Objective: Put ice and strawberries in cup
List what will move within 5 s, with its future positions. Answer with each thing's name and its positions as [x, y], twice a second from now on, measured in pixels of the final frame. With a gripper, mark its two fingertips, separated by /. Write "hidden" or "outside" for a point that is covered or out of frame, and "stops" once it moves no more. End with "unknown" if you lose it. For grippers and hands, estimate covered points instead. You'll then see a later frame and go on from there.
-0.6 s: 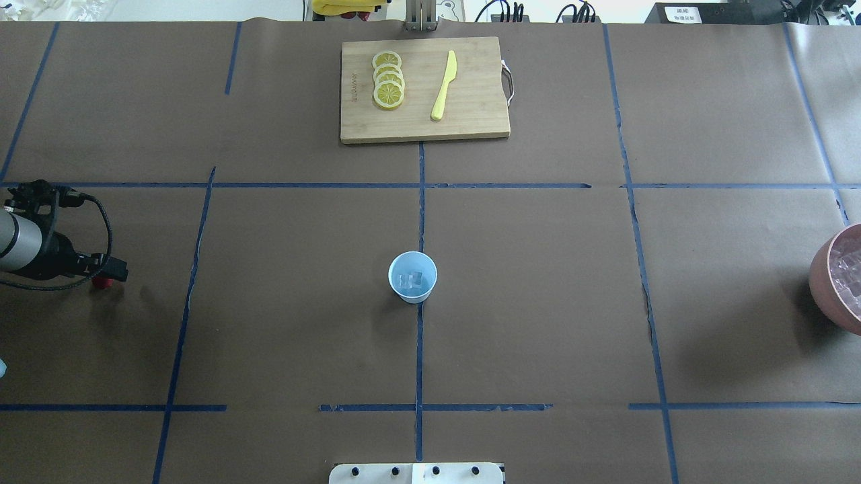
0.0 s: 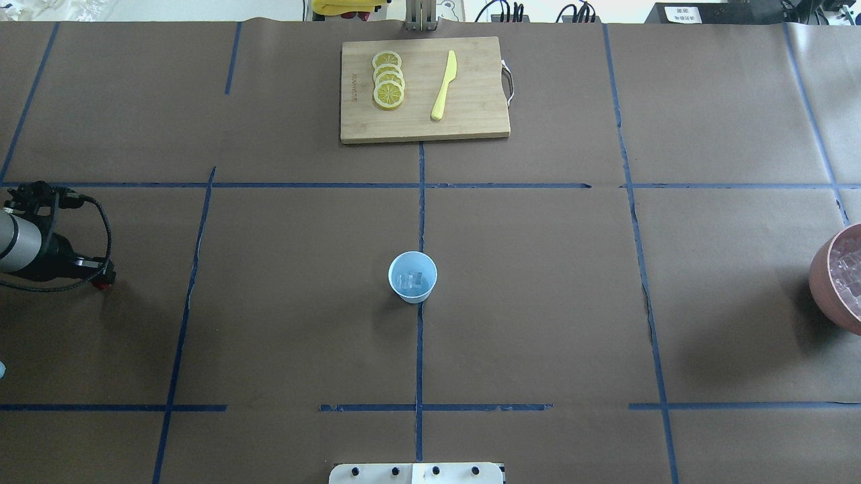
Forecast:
red strawberry: [102, 282] [127, 271] [152, 259] [241, 264] [347, 262] [411, 263] [422, 271] stops
black robot gripper: [110, 282]/[94, 280] [135, 271]/[118, 268] [160, 259]/[143, 257] [250, 263]/[231, 262] [356, 258]/[336, 260] [420, 259]/[400, 262] [434, 263]/[407, 268] [432, 252]/[374, 261] [270, 250]/[216, 243] [70, 231]/[24, 212] outside

